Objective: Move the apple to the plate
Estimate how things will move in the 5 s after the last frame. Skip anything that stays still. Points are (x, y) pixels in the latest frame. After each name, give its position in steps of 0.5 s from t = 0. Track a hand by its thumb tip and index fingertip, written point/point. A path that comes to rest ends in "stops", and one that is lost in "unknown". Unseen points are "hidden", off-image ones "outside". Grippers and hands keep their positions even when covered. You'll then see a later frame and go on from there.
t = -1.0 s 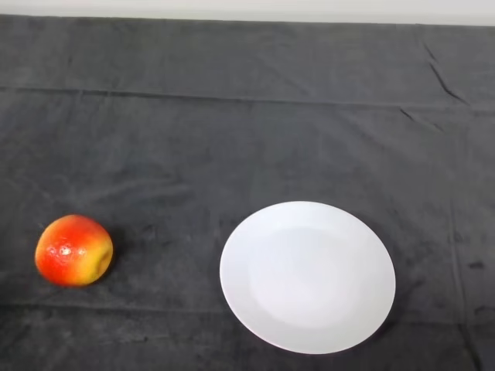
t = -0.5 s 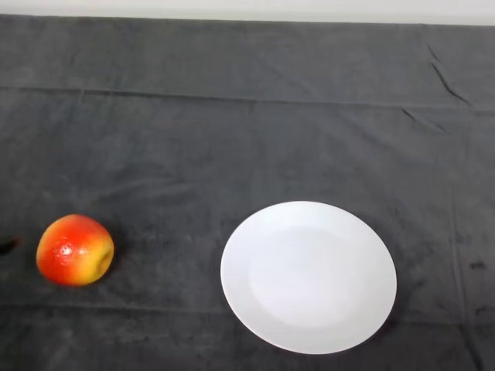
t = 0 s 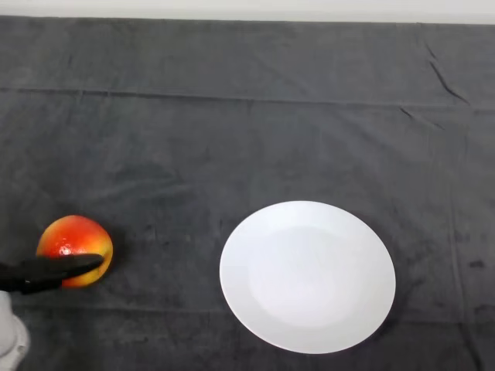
red and yellow apple: (74, 250) (74, 250) (78, 252) (83, 251) (116, 224) (186, 207) (247, 220) (289, 241) (301, 256) (309, 246) (305, 246)
black robot hand: (104, 259)/(0, 147) (142, 285)/(22, 153) (128, 281)/(88, 200) (129, 277)/(102, 205) (158, 256)/(137, 175) (227, 241)/(210, 158) (285, 257)/(280, 175) (323, 284)/(328, 201) (331, 300)/(340, 217) (316, 320)/(303, 165) (255, 250)/(213, 86)

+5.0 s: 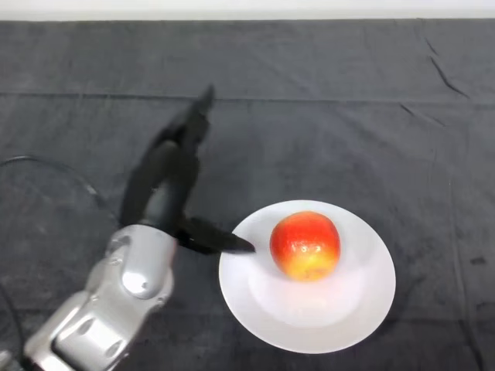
black robot hand: (255, 250)/(213, 86) (172, 236)/(67, 81) (88, 220)/(0, 97) (23, 224)/(0, 124) (7, 254)/(0, 162) outside outside outside outside outside outside

